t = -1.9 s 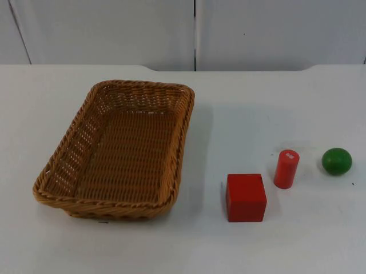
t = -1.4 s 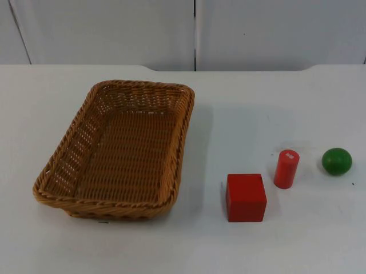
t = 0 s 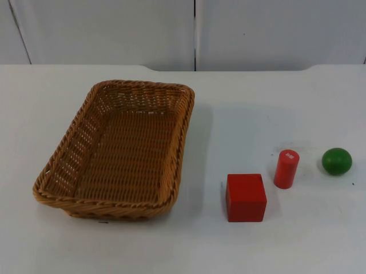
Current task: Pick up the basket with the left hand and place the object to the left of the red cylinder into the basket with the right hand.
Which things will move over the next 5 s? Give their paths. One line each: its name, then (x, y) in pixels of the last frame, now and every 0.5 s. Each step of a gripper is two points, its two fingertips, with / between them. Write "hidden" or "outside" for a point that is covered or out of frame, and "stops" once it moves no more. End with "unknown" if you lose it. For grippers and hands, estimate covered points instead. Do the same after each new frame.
robot's left gripper: outside outside outside outside outside outside outside outside/(30, 40) outside/(52, 33) (31, 82)/(84, 80) (32, 115)/(81, 111)

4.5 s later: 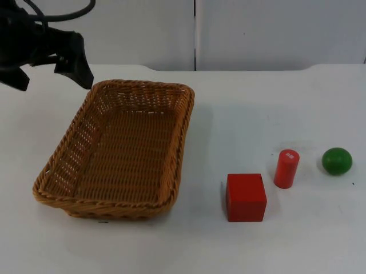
brown wicker basket: (118, 150) (118, 150) (118, 150) (118, 150) (117, 150) (112, 145) (109, 114) (94, 99) (75, 122) (62, 139) (58, 143)
robot's left gripper: (31, 82)/(84, 80) (32, 115)/(81, 111) (52, 129)/(95, 125) (56, 150)/(98, 146) (69, 152)/(88, 150) (80, 150)/(86, 149) (72, 110)/(77, 108) (49, 93)/(55, 91) (21, 111)/(29, 108) outside/(4, 135) outside/(6, 132)

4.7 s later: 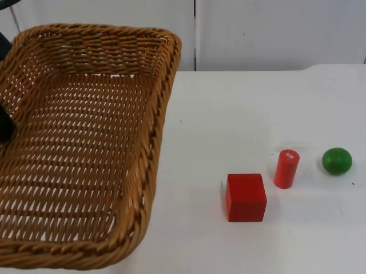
brown wicker basket: (56, 146) (59, 142) (63, 137) (66, 132) (70, 130) stops
robot's left gripper: outside/(5, 134) (1, 130)/(9, 127) (4, 128)/(11, 125) (9, 125)/(16, 122) (16, 123)/(23, 120) stops
robot's right gripper: outside outside outside outside outside outside outside (327, 87)/(353, 58) (274, 170)/(278, 126) (261, 187)/(261, 142) (249, 225)/(246, 180)

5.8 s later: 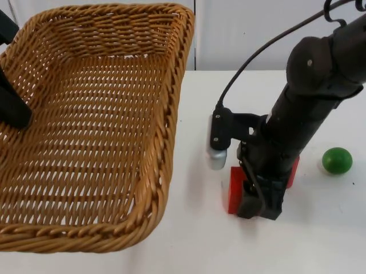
brown wicker basket: (73, 128) (73, 128) (72, 129) (71, 132) (68, 135) (68, 135) (68, 135) (68, 135) (68, 135) (67, 138) (66, 140)
red cube: (248, 191) (268, 178) (300, 155) (327, 103) (350, 40) (332, 20) (273, 0) (119, 17) (113, 64) (116, 84) (111, 85)
robot's left gripper: (16, 123)/(23, 120) (16, 123)/(23, 120) (16, 124)/(23, 121) (13, 126)/(21, 122) (11, 127)/(19, 124) (11, 127)/(18, 124) (11, 127)/(18, 124) (11, 127)/(18, 124) (11, 126)/(18, 123) (10, 127)/(17, 124) (9, 128)/(16, 125)
robot's right gripper: (242, 213)/(241, 190) (255, 188)/(253, 163) (294, 186)/(292, 158) (330, 123)/(330, 93) (345, 63)/(350, 32) (325, 38)/(335, 9) outside (103, 30)/(122, 9) (99, 82)/(116, 61) (99, 98)/(117, 74) (88, 58)/(122, 24)

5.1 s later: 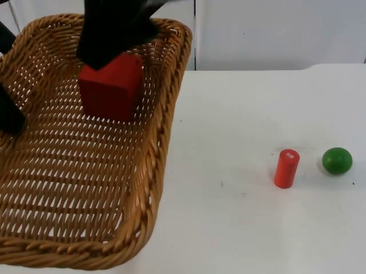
brown wicker basket: (66, 140) (66, 140) (66, 140) (66, 139) (66, 135) (70, 139) (82, 162) (94, 153) (104, 144) (107, 150) (108, 151)
red cube: (111, 86) (111, 86) (111, 86) (111, 85) (110, 82) (112, 92) (120, 123) (129, 121) (136, 117) (138, 124) (139, 126)
robot's left gripper: (9, 128)/(16, 125) (9, 128)/(16, 125) (9, 128)/(16, 125) (9, 128)/(16, 125) (9, 124)/(16, 122) (16, 132)/(23, 129) (40, 158)/(46, 156) (64, 149)/(69, 148) (72, 143)/(77, 142) (76, 150)/(81, 149) (77, 151)/(82, 149)
robot's right gripper: (92, 47)/(128, 14) (184, 7)/outside outside outside outside outside outside outside stops

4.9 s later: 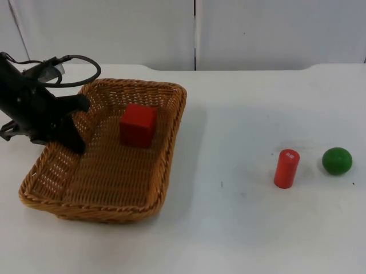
robot's left gripper: (77, 151)/(82, 149) (71, 153)/(100, 141) (57, 151)/(97, 138) (58, 155)/(97, 141) (59, 155)/(98, 140) (51, 132)/(92, 120) (42, 135)/(85, 119) (20, 133)/(69, 117) outside/(31, 92) outside outside

